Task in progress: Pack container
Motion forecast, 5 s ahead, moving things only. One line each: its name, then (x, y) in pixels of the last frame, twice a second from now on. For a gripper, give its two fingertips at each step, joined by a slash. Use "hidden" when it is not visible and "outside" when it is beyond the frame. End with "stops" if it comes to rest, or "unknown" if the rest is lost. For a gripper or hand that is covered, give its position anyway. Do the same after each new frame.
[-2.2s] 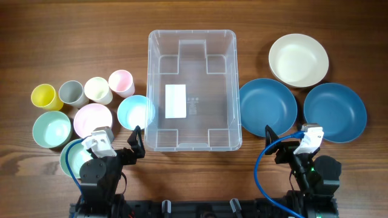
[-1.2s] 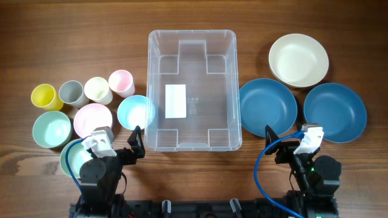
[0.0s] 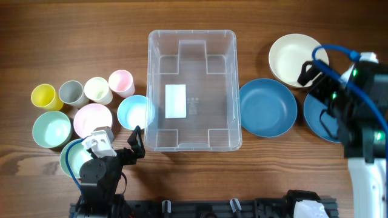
dark blue plate: (335, 113) (335, 113) (335, 114) (320, 94) (295, 59) (196, 67) (192, 78) (194, 83) (197, 85) stops
dark blue plate: (267, 108) (267, 108) (267, 108) (267, 108) (267, 108) (267, 108) (267, 108) (270, 108) (275, 109) (275, 108) (279, 97)
robot's right gripper: (307, 65)/(335, 86) (358, 97)/(373, 128) (334, 130)/(343, 148) (346, 145)/(346, 145) (331, 82)/(331, 83) (226, 70)/(226, 70) (212, 63)/(222, 63) (255, 58)/(277, 64) (300, 95)/(319, 110) (287, 131)/(287, 131) (305, 124)/(305, 124)

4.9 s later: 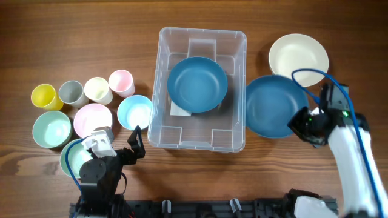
dark blue plate: (276, 107) (287, 58) (210, 70) (194, 79) (194, 82) stops
cream plate: (298, 61) hidden (298, 61) (298, 61) (298, 61) (296, 62) (285, 59) (251, 38) (192, 73) (193, 83) (193, 83)
robot's right gripper: (296, 129)/(296, 129) (305, 82)/(306, 82) (224, 74)/(224, 74) (225, 68)/(239, 69) (311, 61)/(329, 76) (303, 81)/(314, 92) (313, 84)/(313, 84) (265, 56)/(265, 56) (211, 70)/(225, 72) (306, 48)/(329, 69) (326, 55)/(348, 80)

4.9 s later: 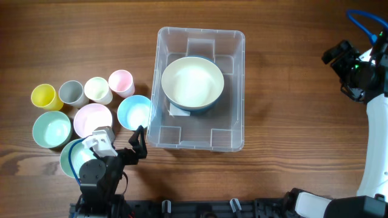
mint green bowl: (80, 158) (80, 158) (80, 158) (80, 158) (80, 158) (81, 157) (80, 149) (85, 121) (171, 87) (209, 89) (216, 114)
pink bowl: (93, 121) (93, 121) (93, 121) (93, 121) (93, 121) (94, 119) (95, 115) stops
robot's left gripper: (114, 130)/(141, 127) (102, 135)/(128, 124) (86, 117)/(113, 97) (45, 159)/(49, 126) (65, 174)/(68, 146) (78, 177)/(80, 162) (85, 174)/(85, 174) (58, 132)/(58, 132) (164, 64)/(164, 64) (197, 95)/(197, 95) (205, 117)/(205, 117)

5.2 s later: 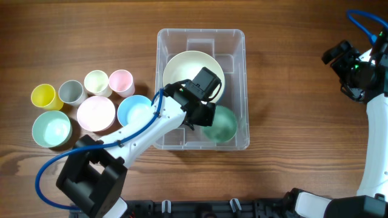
mint green bowl: (52, 130) (52, 130) (52, 130) (53, 131) (54, 134) (50, 120) (133, 106) (208, 116) (218, 124) stops
robot's left gripper: (201, 117)/(207, 118) (149, 101)/(171, 97) (45, 141)/(58, 119) (42, 166)/(46, 141) (57, 164)/(59, 152) (49, 154)/(49, 154) (125, 98)/(125, 98) (196, 117)/(197, 117) (178, 99)/(196, 99) (182, 98)/(183, 98) (207, 116)/(207, 116)

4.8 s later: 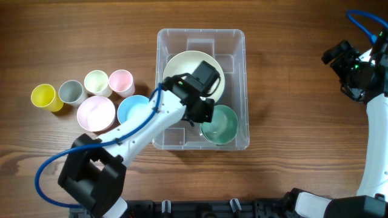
pink bowl: (96, 114) (96, 114) (96, 114) (96, 114) (96, 114) (96, 114) (108, 112) (173, 91) (222, 124) stops
robot's left gripper: (203, 115)/(203, 116) (207, 115)/(208, 115) (209, 115)/(210, 116) (204, 103)/(206, 104) (52, 124)/(66, 101) (85, 131)/(88, 127) (82, 132)/(82, 132) (172, 99)/(172, 99) (190, 115)/(205, 116) (115, 117)/(131, 108) (124, 130)/(135, 123)

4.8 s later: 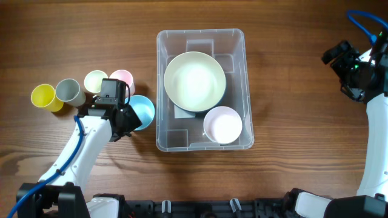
light blue bowl: (136, 113) (142, 117) (126, 96) (195, 112) (220, 121) (222, 124) stops
yellow cup: (47, 97) (47, 97) (47, 97) (47, 97) (47, 97) (47, 97) (46, 100) (61, 112) (125, 120) (188, 128) (186, 128)
robot's left gripper: (122, 130)/(135, 122) (127, 130)/(133, 126) (111, 116)/(111, 116) (184, 109)/(184, 109) (166, 99)/(188, 97) (25, 119)/(37, 96) (36, 120)/(43, 105) (28, 115)/(28, 115) (162, 106)/(163, 106) (168, 125)/(178, 124) (68, 85)/(94, 65)

